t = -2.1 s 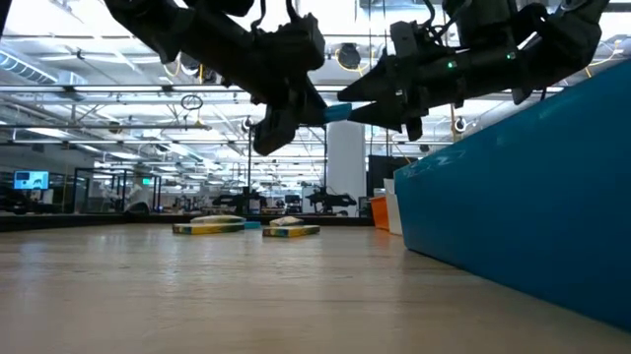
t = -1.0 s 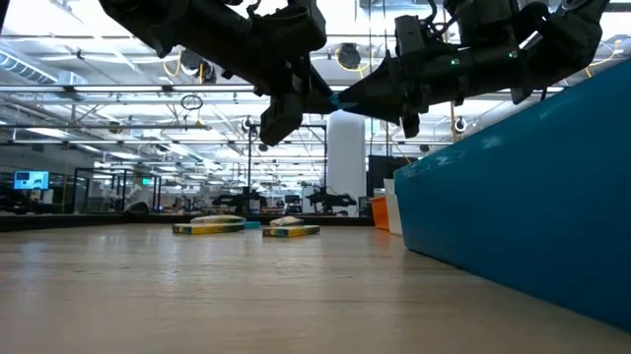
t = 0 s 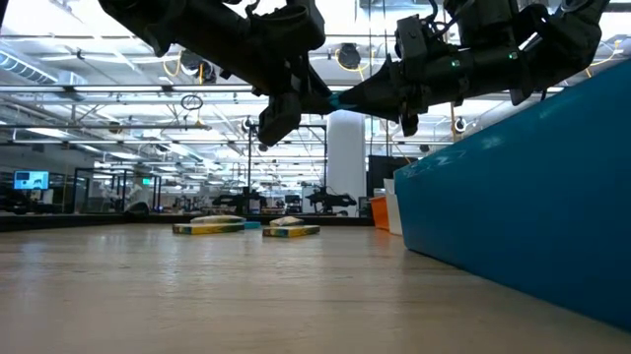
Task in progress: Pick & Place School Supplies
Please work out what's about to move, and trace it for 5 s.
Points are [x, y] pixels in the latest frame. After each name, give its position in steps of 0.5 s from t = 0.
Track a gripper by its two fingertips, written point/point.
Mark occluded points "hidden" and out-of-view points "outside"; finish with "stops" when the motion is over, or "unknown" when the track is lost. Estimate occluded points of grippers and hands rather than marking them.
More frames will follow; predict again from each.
teal eraser: [338, 101] [338, 97] [349, 86] [384, 90] [408, 109] hidden hidden hidden hidden hidden hidden
robot's left gripper: [333, 102]/[334, 112] [333, 98]/[339, 112] [320, 64]/[334, 81] [321, 66]/[315, 53] [285, 116]/[286, 104] [279, 121]/[280, 109] [280, 120]/[280, 107] [280, 120]/[280, 107] [246, 173]/[264, 166] [235, 207]/[255, 202] [236, 220]/[256, 219]
robot's right gripper: [345, 97]/[346, 100] [345, 96]/[346, 98] [354, 84]/[354, 86] [394, 86]/[394, 88] [435, 131]/[435, 133] [459, 171]/[459, 171] [464, 178]/[464, 179] [457, 170]/[457, 175] [437, 146]/[437, 153] [430, 134]/[430, 142] [427, 129]/[427, 137]

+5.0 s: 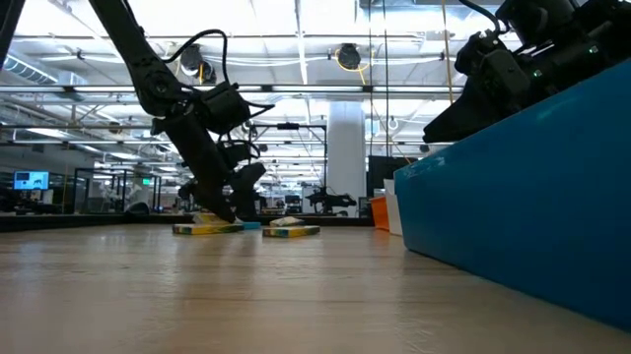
yellow and white packet: [218, 220] [215, 220] [226, 205] [254, 166] [283, 127] [305, 105] [316, 106] [326, 107] [328, 103] hidden hidden
robot's left gripper: [236, 220]/[256, 219] [205, 206]/[224, 211] [199, 228]/[219, 233] [206, 221]/[212, 223] [271, 150]/[271, 154] [308, 107]/[309, 115] [330, 110]/[330, 119] [327, 106]/[328, 116] [326, 93]/[330, 110] [323, 62]/[339, 79] [312, 91]/[330, 104]
robot's right gripper: [427, 129]/[427, 137] [428, 130]/[428, 138] [427, 129]/[427, 137] [424, 123]/[424, 131] [411, 96]/[412, 107] [380, 83]/[382, 106] [348, 86]/[352, 113] [349, 94]/[351, 104] [350, 96]/[350, 102] [359, 116]/[359, 118] [422, 153]/[423, 153]

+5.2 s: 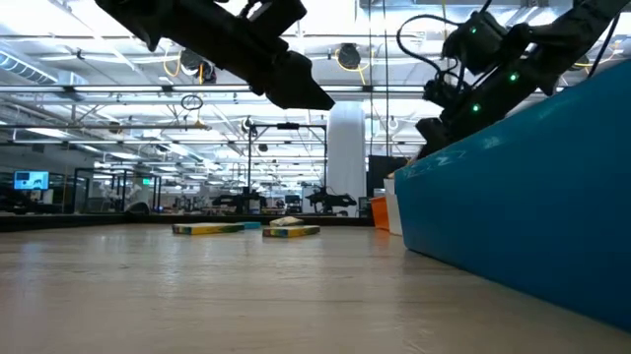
teal eraser: [247, 225] [247, 225] [247, 225] [247, 225] [247, 225] [247, 225] [249, 225] [260, 215] [290, 168] [306, 144] [322, 120]
robot's left gripper: [317, 93]/[334, 104] [318, 93]/[335, 104] [317, 97]/[333, 108] [278, 161]/[295, 170] [241, 212]/[264, 215] [231, 226]/[253, 234] [230, 236]/[245, 239] [240, 226]/[244, 228] [298, 157]/[299, 164] [317, 108]/[319, 117] [320, 107]/[322, 116]
robot's right gripper: [423, 162]/[425, 161] [419, 167]/[424, 166] [398, 155]/[408, 157] [386, 139]/[396, 143] [385, 137]/[394, 141] [386, 137]/[394, 141] [385, 137]/[393, 141] [385, 137]/[393, 142] [374, 118]/[379, 131] [348, 95]/[352, 118] [335, 93]/[338, 113]

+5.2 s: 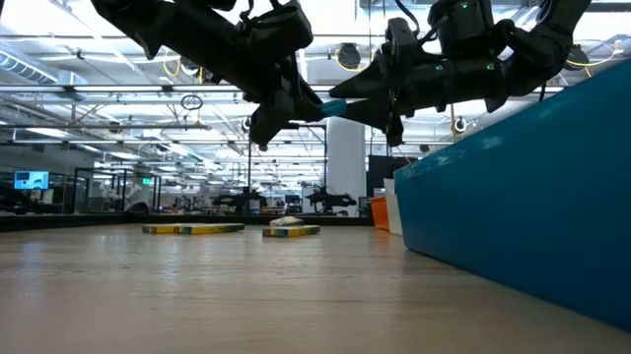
robot's left gripper: [324, 107]/[325, 115] [324, 106]/[325, 114] [327, 91]/[331, 104] [313, 66]/[328, 80] [296, 114]/[306, 114] [287, 124]/[298, 122] [282, 134]/[293, 132] [180, 197]/[195, 200] [154, 225]/[169, 234] [148, 237]/[161, 243] [142, 240]/[154, 245]
robot's right gripper: [336, 95]/[338, 111] [337, 104]/[338, 108] [337, 105]/[337, 107] [366, 92]/[366, 94] [433, 121]/[433, 122] [449, 163]/[450, 163] [444, 160]/[446, 162] [441, 156]/[443, 158] stops

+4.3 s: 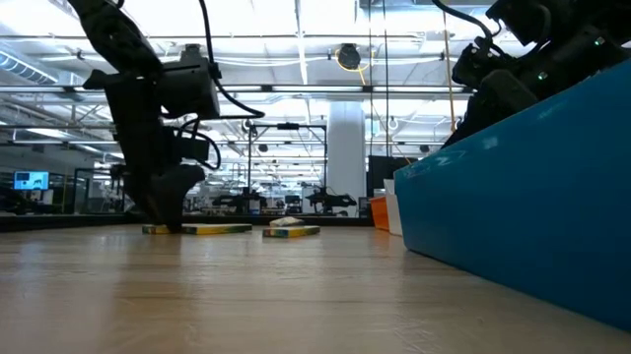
yellow and green crayon box: [175, 228] [175, 228] [176, 218] [205, 179] [266, 113] [289, 107] [304, 102] [307, 99] [308, 98] [314, 97] [338, 98]
robot's left gripper: [151, 232]/[165, 239] [143, 240]/[157, 244] [144, 239]/[152, 242] [183, 183]/[186, 185] [261, 105]/[261, 109] [285, 103]/[285, 112] [292, 100]/[292, 109] [295, 99]/[295, 108] [294, 91]/[294, 101] [293, 6]/[300, 15] [253, 76]/[257, 81]
robot's right gripper: [440, 153]/[441, 157] [440, 152]/[440, 156] [440, 152]/[440, 156] [430, 140]/[431, 146] [380, 92]/[385, 109] [346, 84]/[352, 112] [321, 80]/[328, 106] [321, 84]/[325, 98] [323, 89]/[323, 92] [325, 90]/[326, 93] [363, 99]/[363, 102]

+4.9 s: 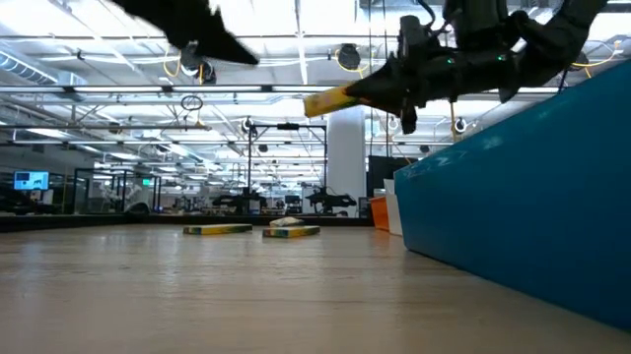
yellow and green crayon box: [218, 229] [218, 229] [218, 229] [218, 229] [218, 229] [224, 229] [229, 229] [231, 227] [255, 156] [278, 129] [301, 113]
robot's left gripper: [259, 55]/[263, 59] [244, 117]/[251, 122] [254, 115]/[262, 116] [254, 115]/[262, 115] [222, 159]/[234, 157] [201, 225]/[217, 227] [199, 242]/[215, 246] [202, 242]/[211, 246] [233, 172]/[237, 174] [283, 100]/[285, 108] [305, 96]/[307, 110]
robot's right gripper: [351, 94]/[351, 97] [412, 152]/[414, 153] [426, 174]/[428, 175] [419, 164]/[428, 169] [407, 148]/[415, 157] [403, 132]/[410, 144] [403, 132]/[409, 144] [403, 132]/[409, 144] [401, 129]/[407, 143] [363, 78]/[363, 103] [337, 80]/[338, 106]

